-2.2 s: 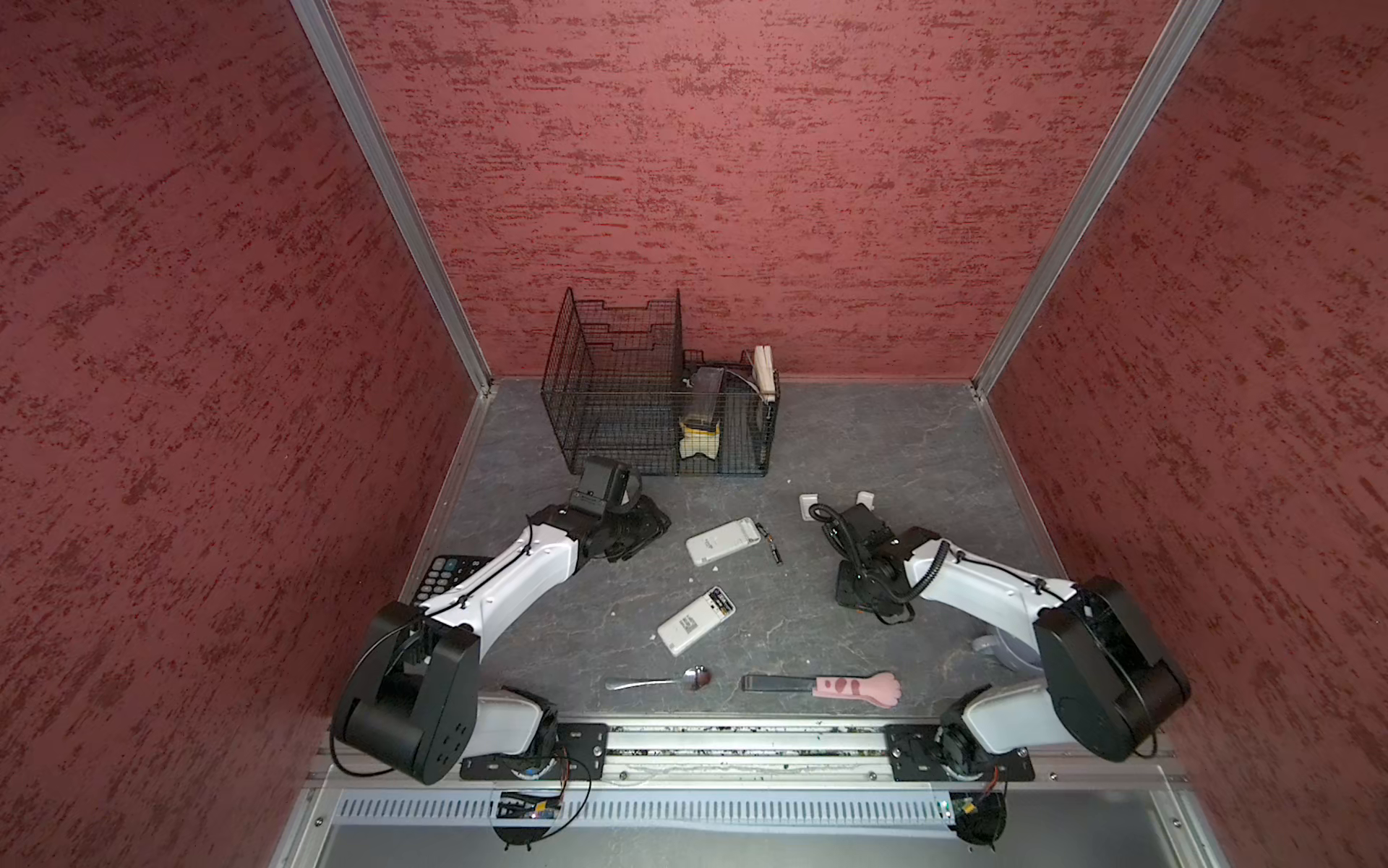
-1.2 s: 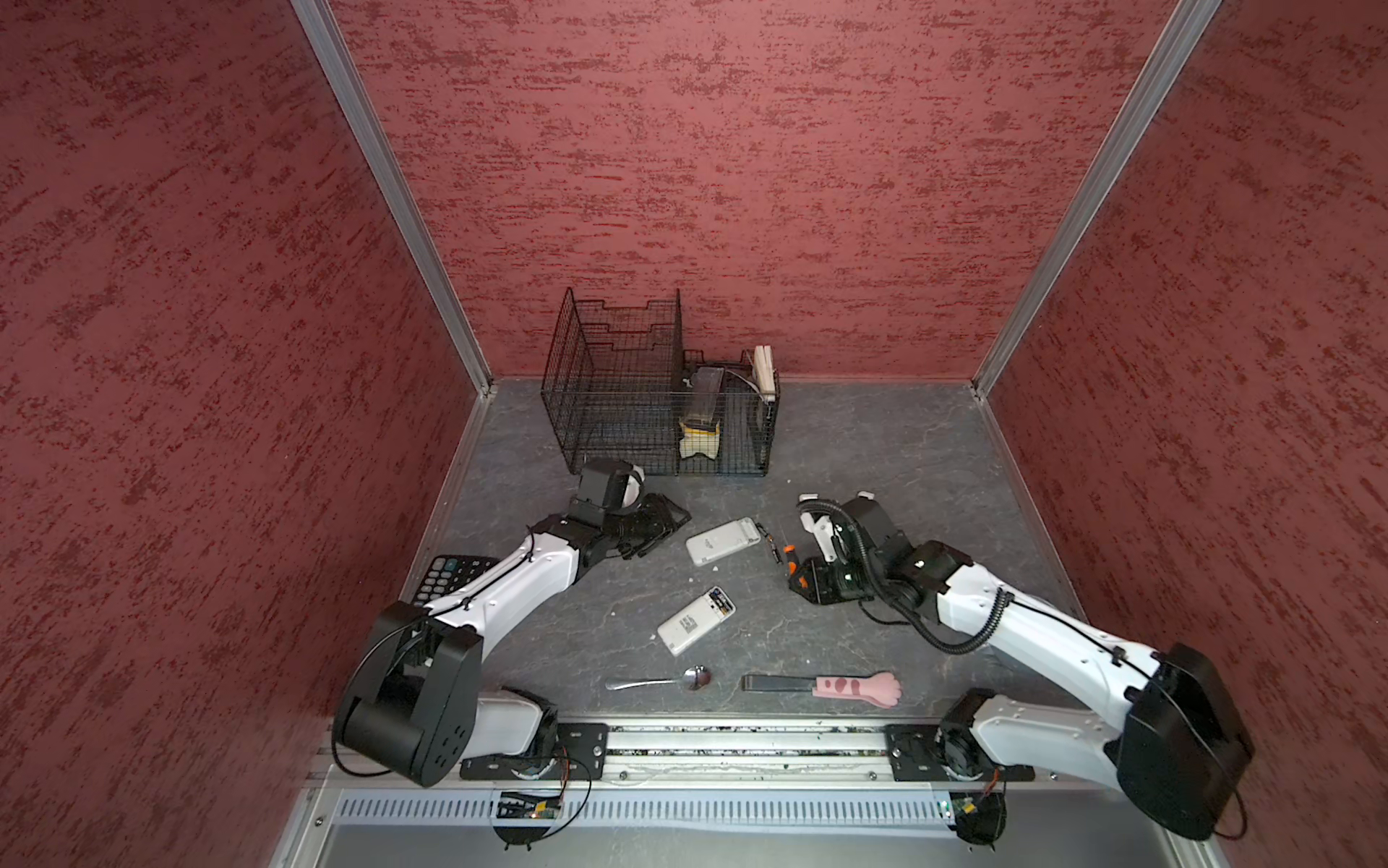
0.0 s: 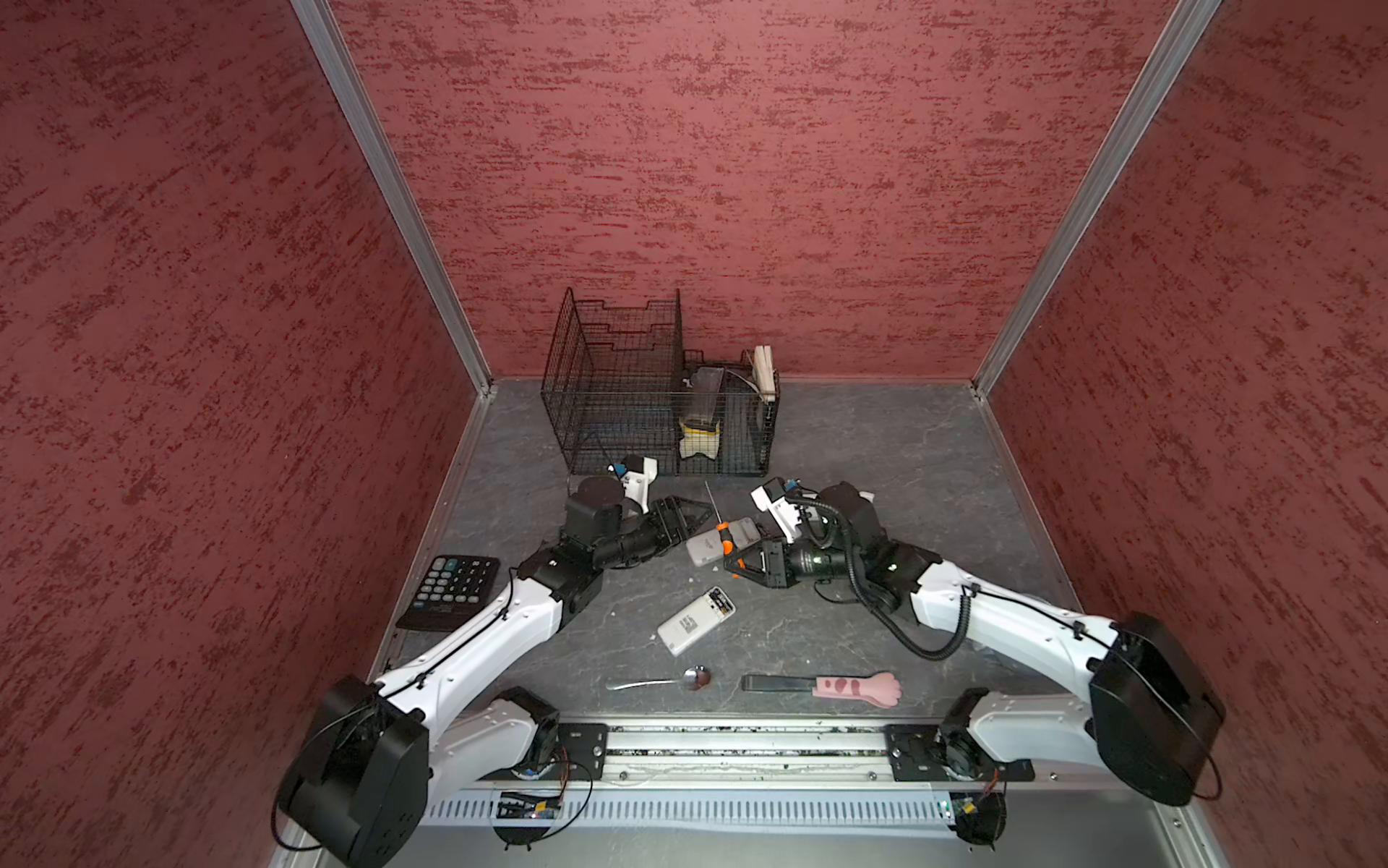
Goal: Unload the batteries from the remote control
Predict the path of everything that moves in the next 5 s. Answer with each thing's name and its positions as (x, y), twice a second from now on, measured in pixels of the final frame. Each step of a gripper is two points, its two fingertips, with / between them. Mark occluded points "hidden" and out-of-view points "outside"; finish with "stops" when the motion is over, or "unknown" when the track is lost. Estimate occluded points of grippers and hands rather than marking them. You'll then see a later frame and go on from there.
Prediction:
robot's left gripper: (697, 519)/(712, 509) (700, 523)/(715, 514) (707, 522)/(720, 514) (716, 519)/(725, 514) (720, 517)/(723, 515) (714, 504)/(717, 502) (703, 473)/(706, 469) stops
robot's right gripper: (725, 565)/(731, 563) (717, 560)/(723, 558) (715, 560)/(721, 559) (714, 558)/(720, 556) (713, 557)/(719, 555) (716, 546)/(725, 543) (710, 527)/(722, 525) (709, 509)/(721, 509) (700, 493)/(708, 494) stops

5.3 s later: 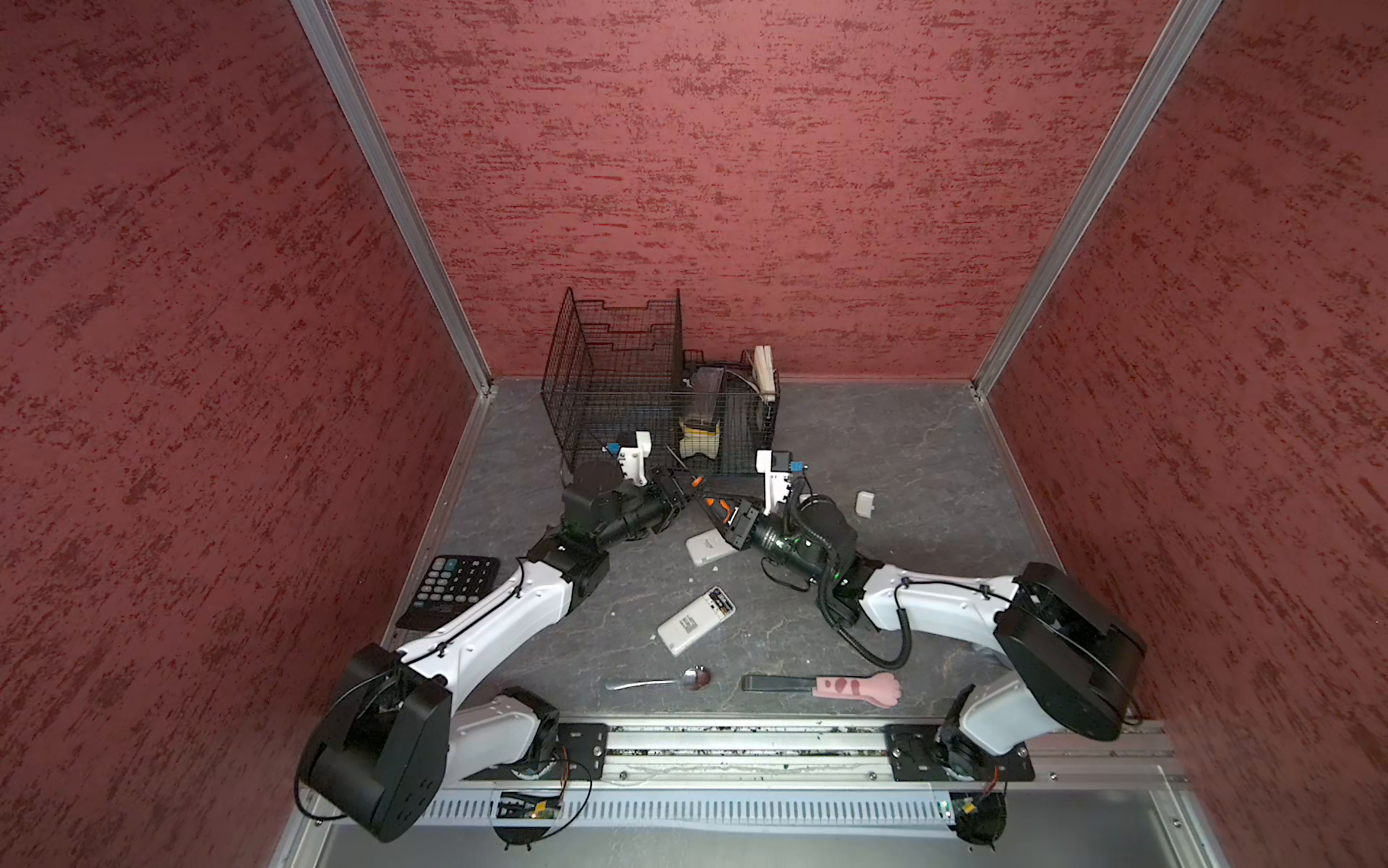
robot's left gripper: (706, 477)/(709, 473) (676, 477)/(687, 465) (645, 523)/(663, 505) (665, 576)/(691, 565) (674, 568)/(700, 557) (698, 521)/(715, 506) (695, 509)/(708, 497) (700, 487)/(707, 480) (700, 483)/(705, 478) stops
robot's right gripper: (702, 491)/(707, 491) (718, 508)/(724, 509) (745, 548)/(753, 546) (758, 606)/(766, 610) (751, 589)/(757, 594) (717, 533)/(720, 538) (702, 502)/(702, 506) stops

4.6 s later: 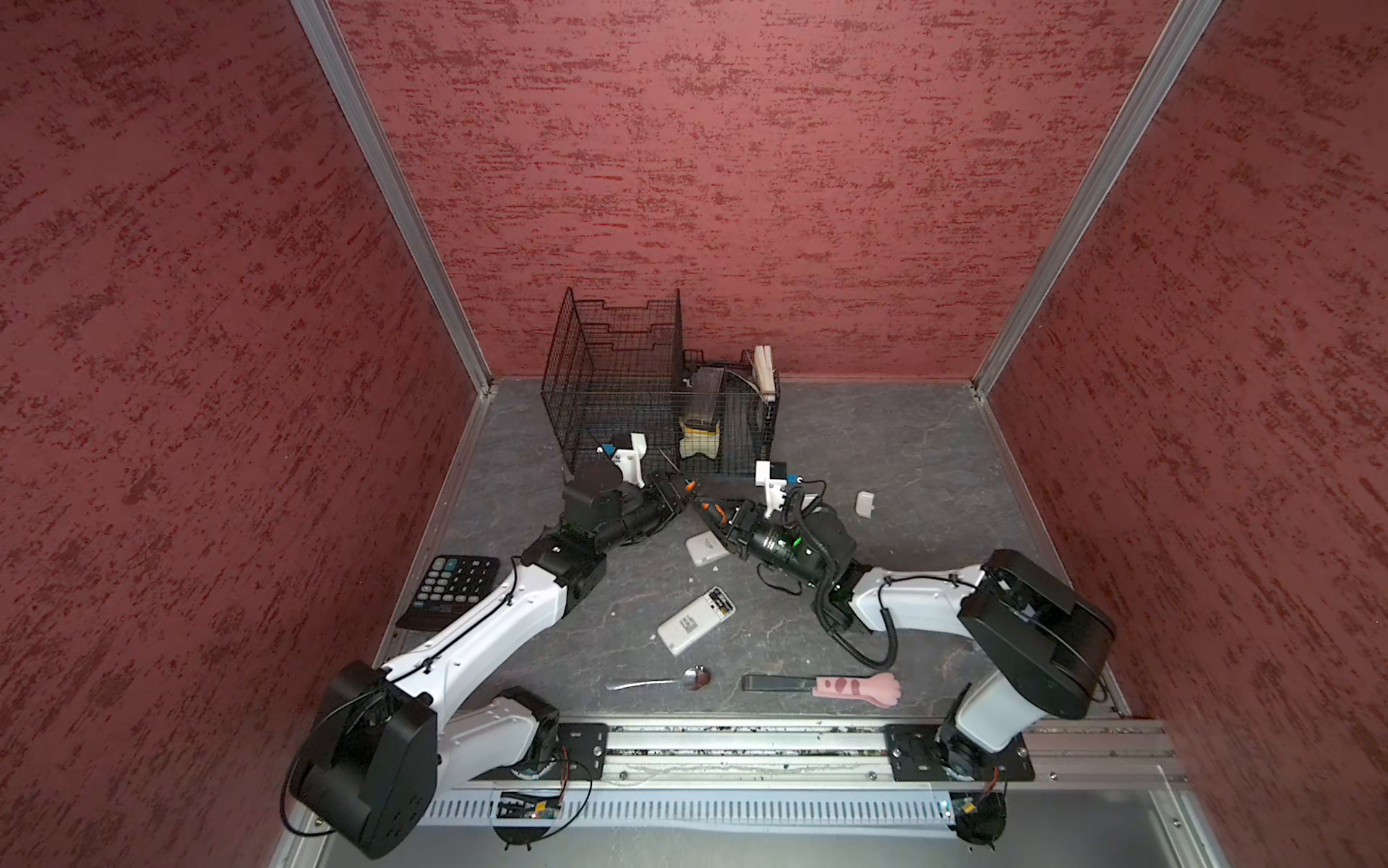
robot's left gripper: (698, 481)/(702, 477) (691, 476)/(695, 472) (690, 472)/(693, 468) (691, 479)/(694, 474) (689, 479)/(693, 475) (686, 476)/(689, 472) (687, 477)/(690, 472) (655, 486)/(669, 470) (627, 523)/(641, 505) (647, 559)/(669, 548) (659, 593)/(686, 589)
robot's right gripper: (697, 497)/(698, 504) (697, 499)/(701, 507) (695, 497)/(706, 502) (692, 494)/(705, 496) (688, 491)/(699, 493) (684, 488)/(692, 489) (686, 490)/(693, 491) (729, 513)/(737, 514) (750, 545)/(758, 548) (757, 578)/(765, 585) (764, 603)/(774, 611)

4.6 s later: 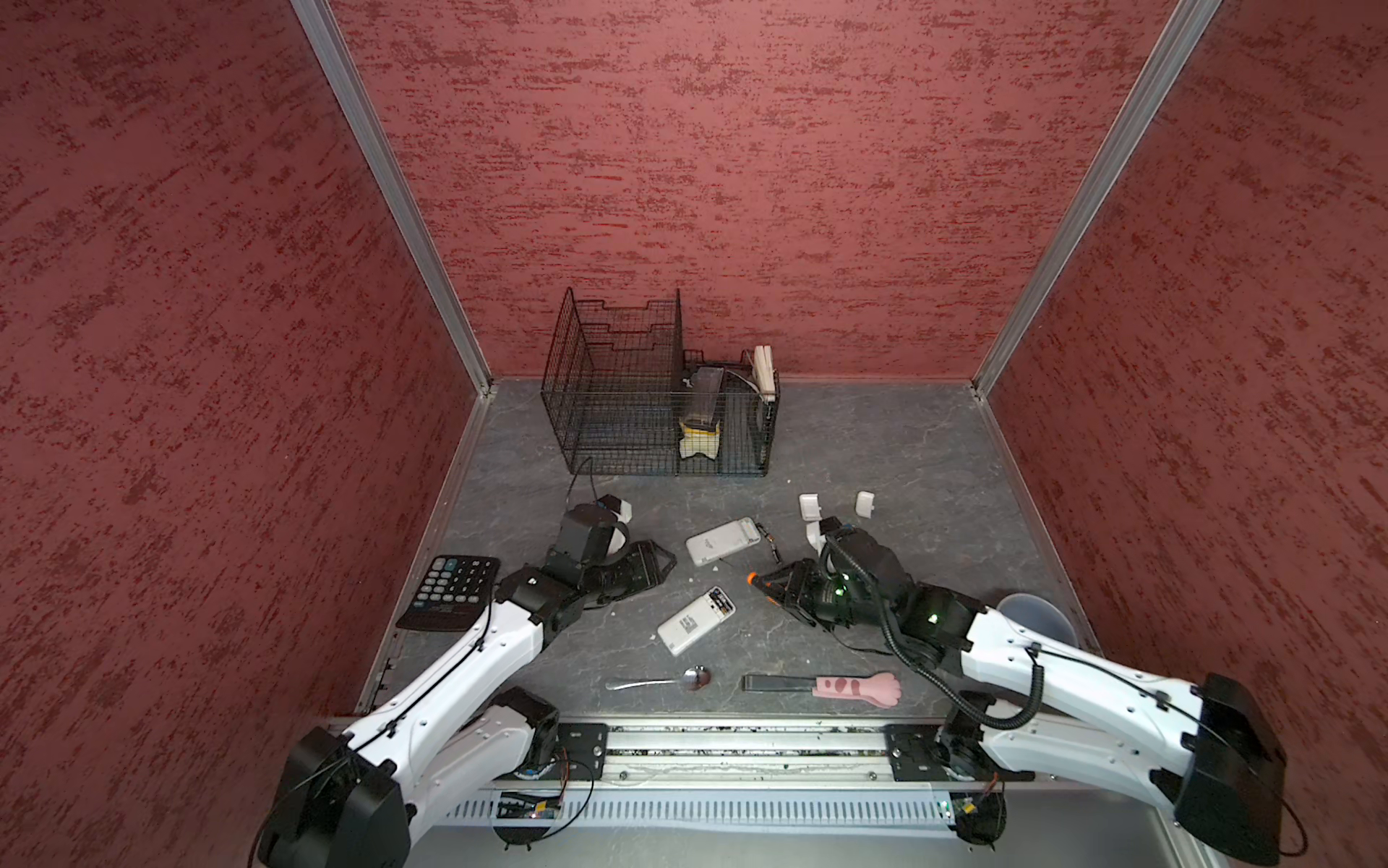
robot's left gripper: (651, 569)/(675, 560) (659, 596)/(686, 593) (662, 598)/(689, 596) (663, 599)/(691, 597) (661, 614)/(694, 615) (670, 624)/(705, 633) (673, 633)/(706, 646) stops
robot's right gripper: (758, 582)/(766, 589) (765, 611)/(775, 618) (765, 635)/(776, 643) (757, 629)/(767, 636) (754, 623)/(764, 630) (764, 613)/(775, 621) (767, 603)/(777, 611) (762, 599)/(772, 607) (756, 603)/(765, 612) stops

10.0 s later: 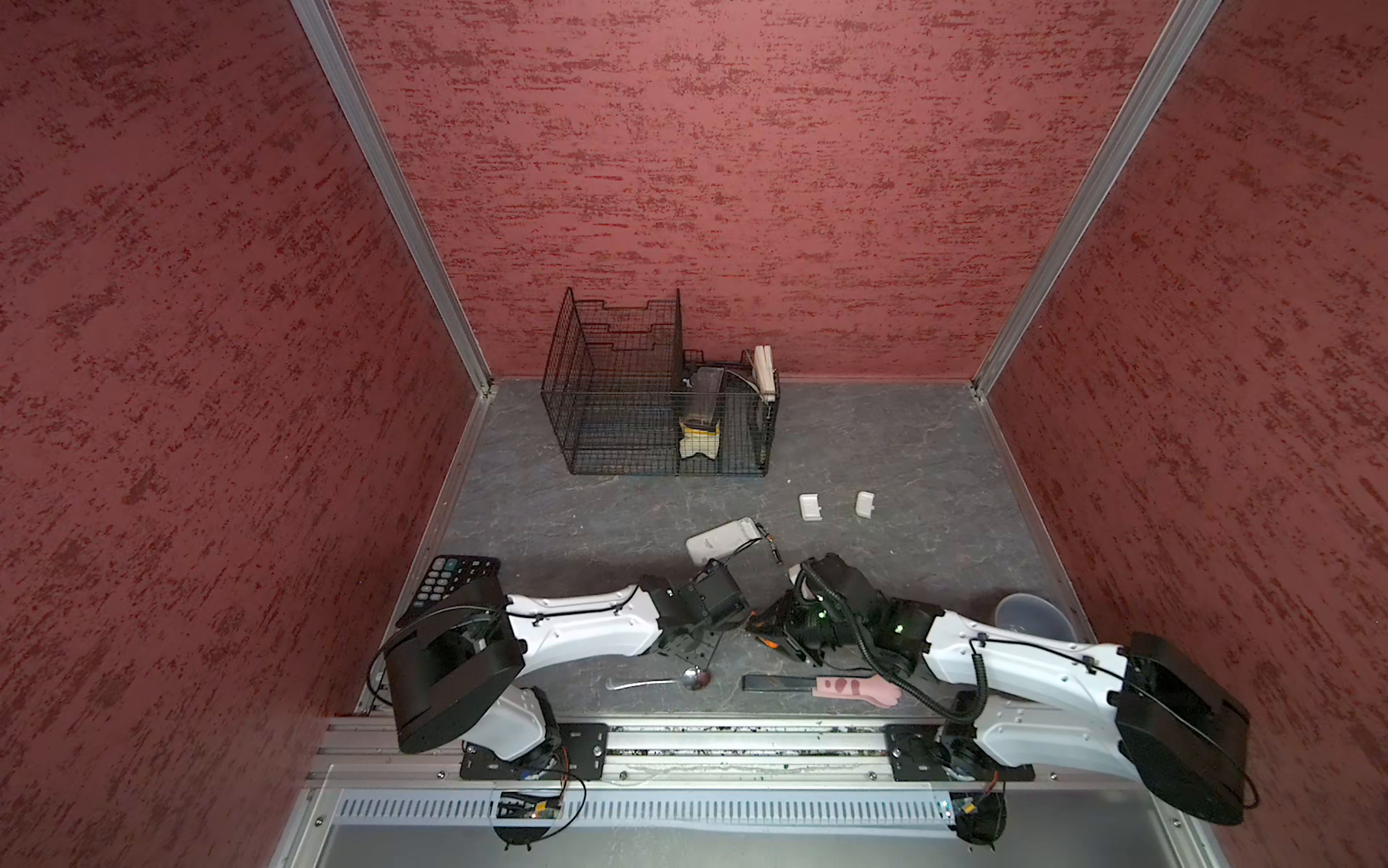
robot's left gripper: (682, 631)/(708, 646) (682, 631)/(708, 646) (682, 631)/(708, 645) (682, 631)/(708, 645) (683, 630)/(709, 645) (683, 630)/(709, 644) (684, 629)/(709, 644) (685, 628)/(711, 643) (675, 630)/(710, 646) (654, 632)/(691, 641) (654, 617)/(692, 621)
robot's right gripper: (747, 628)/(755, 636) (748, 629)/(756, 637) (746, 628)/(754, 636) (743, 629)/(751, 637) (740, 629)/(747, 637) (739, 629)/(746, 637) (729, 612)/(736, 620) (737, 609)/(744, 616) (753, 600)/(759, 607) (753, 596)/(760, 602) (766, 613)/(774, 619)

